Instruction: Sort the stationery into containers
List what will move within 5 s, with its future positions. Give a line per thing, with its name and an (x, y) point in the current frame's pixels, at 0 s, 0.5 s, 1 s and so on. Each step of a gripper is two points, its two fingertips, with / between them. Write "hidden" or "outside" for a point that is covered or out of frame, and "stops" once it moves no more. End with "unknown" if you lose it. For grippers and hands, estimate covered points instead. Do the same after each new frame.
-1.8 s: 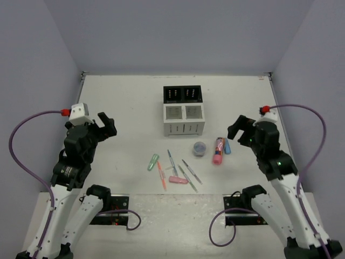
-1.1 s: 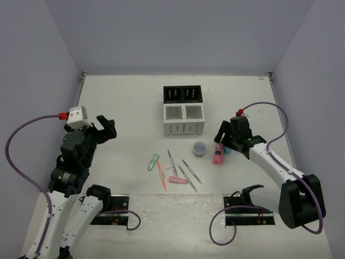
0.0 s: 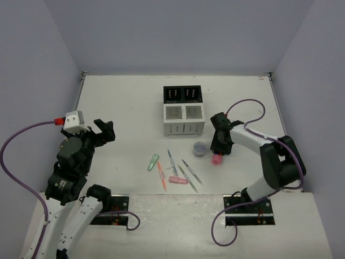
pink-capped marker tube: (218, 151) (218, 146) (218, 140) (215, 130) (212, 120) (211, 120) (211, 119) (211, 118) (208, 120) (206, 124) (204, 126)
robot's left gripper: (90, 126)/(111, 122) (90, 126)/(111, 121) (109, 122)/(128, 123) (174, 138)/(180, 147) (196, 133)/(201, 140) (207, 126)/(211, 134) (211, 130)/(212, 135) (210, 130)/(213, 135) (202, 129)/(205, 135) (198, 129)/(202, 135) (196, 127)/(200, 133)
robot's right gripper: (215, 152)/(222, 154) (214, 148)/(222, 151) (212, 138)/(219, 141) (209, 120)/(214, 124) (206, 117)/(209, 121) (204, 117)/(207, 121) (204, 117)/(207, 120) (206, 118)/(210, 120) (201, 119)/(207, 121) (200, 119)/(207, 122) (199, 121)/(207, 124)

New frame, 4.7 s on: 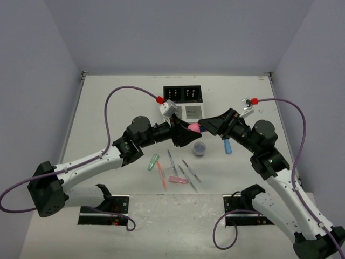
pink-capped marker tube: (205, 126) (204, 126) (202, 127) (197, 128) (192, 127) (179, 113) (169, 85) hidden hidden hidden (172, 96)
robot's left gripper: (197, 128)/(201, 134) (195, 126)/(200, 132) (194, 126)/(199, 131) (190, 125)/(195, 130) (189, 123)/(193, 129) (172, 112)/(179, 116) (162, 80)/(171, 81) (165, 81)/(173, 82) (168, 88)/(176, 90) (165, 87)/(182, 91) (143, 86)/(164, 87)
robot's right gripper: (199, 120)/(207, 123) (198, 122)/(207, 124) (198, 121)/(206, 124) (199, 123)/(207, 125) (202, 122)/(211, 127) (225, 115)/(237, 122) (225, 127)/(238, 132) (232, 135)/(247, 136) (231, 136)/(247, 137) (230, 135)/(246, 136) (218, 133)/(233, 136)

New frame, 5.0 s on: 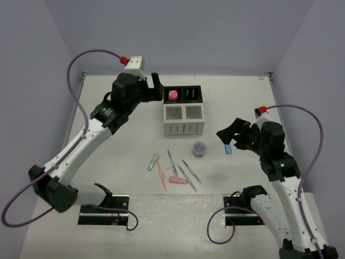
clear round jar of paper clips: (199, 149) (199, 149) (199, 149) (200, 149) (201, 147) (198, 104) (196, 94) (194, 94) stops
robot's left gripper: (143, 86)/(163, 87) (116, 117)/(137, 117) (106, 129)/(128, 128) (107, 130)/(128, 129) (108, 130)/(129, 129) (108, 130)/(129, 129) (111, 130)/(132, 130) stops
robot's right gripper: (218, 133)/(233, 136) (199, 141)/(217, 142) (190, 143)/(207, 142) (193, 147)/(205, 146) (196, 146)/(208, 145) (197, 98)/(209, 98) (189, 86)/(201, 85) (188, 90)/(199, 88) (186, 90)/(198, 88) (188, 89)/(199, 87) (187, 87)/(200, 84)

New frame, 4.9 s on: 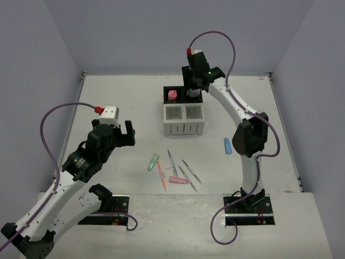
clear round jar of paper clips: (194, 92) (191, 99) stops
thin purple pen: (192, 172) (192, 172) (192, 172) (192, 172) (192, 172) (192, 172) (191, 172) (200, 163) (208, 157) (212, 157) (212, 157)
robot's left gripper: (113, 130)/(134, 131) (114, 130)/(135, 131) (115, 131)/(136, 132) (117, 132)/(137, 133) (118, 133)/(138, 134) (118, 133)/(139, 134) (119, 133)/(139, 134) (125, 134)/(144, 137) (157, 152)/(174, 159) (172, 158)/(176, 160) (171, 159)/(173, 160)
robot's right gripper: (188, 87)/(200, 84) (184, 89)/(201, 85) (204, 105)/(224, 105) (202, 139)/(219, 137) (191, 161)/(200, 158) (190, 174)/(196, 171) (191, 172)/(193, 172) (196, 167)/(197, 167) (211, 158)/(211, 158) stops

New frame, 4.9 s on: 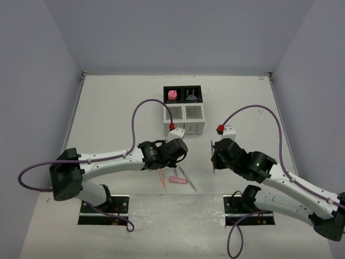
thin purple pen: (212, 157) (212, 157) (212, 157) (211, 157) (211, 158) (210, 158) (210, 158) (208, 158) (202, 162) (196, 166) (191, 168)
clear pen cap: (169, 168) hidden hidden hidden hidden hidden hidden hidden hidden (182, 142) (184, 143)
robot's left gripper: (170, 158)/(174, 159) (173, 164)/(176, 164) (172, 170)/(175, 171) (169, 173)/(172, 173) (170, 172)/(173, 172) (172, 172)/(175, 172) (174, 172)/(176, 172) (175, 172)/(176, 172) (175, 168)/(176, 168) (178, 153)/(179, 153) (185, 141)/(185, 142)
robot's right gripper: (213, 158)/(213, 158) (213, 159)/(213, 159) (212, 158)/(212, 158) (212, 159)/(212, 159) (211, 159)/(212, 159) (211, 159)/(211, 159) (211, 159)/(211, 159) (210, 160)/(210, 160) (210, 160)/(210, 159) (205, 161)/(205, 161) (190, 170)/(190, 170)

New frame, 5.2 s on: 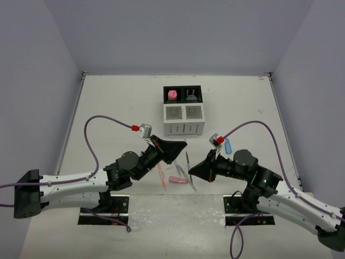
thin purple pen: (189, 168) (190, 165) (191, 165) (190, 165) (191, 164) (192, 163) (192, 159) (191, 154) stops
robot's left gripper: (185, 142)/(186, 142) (187, 142)/(187, 142) (188, 143)/(188, 144) (187, 142)/(187, 143) (187, 142)/(187, 143) (188, 143)/(189, 143) (189, 143)/(190, 143) (191, 146)/(193, 147) (192, 147)/(192, 147) (193, 148)/(193, 148) (189, 139)/(198, 148)
robot's right gripper: (189, 171)/(189, 171) (189, 167)/(189, 167) (190, 167)/(191, 167) (190, 168)/(190, 168) (191, 167)/(191, 167) (191, 166)/(191, 165) (192, 160)/(192, 160) (191, 156)/(191, 156) (191, 156)/(191, 156) (186, 158)/(186, 158) (185, 159)/(186, 159)

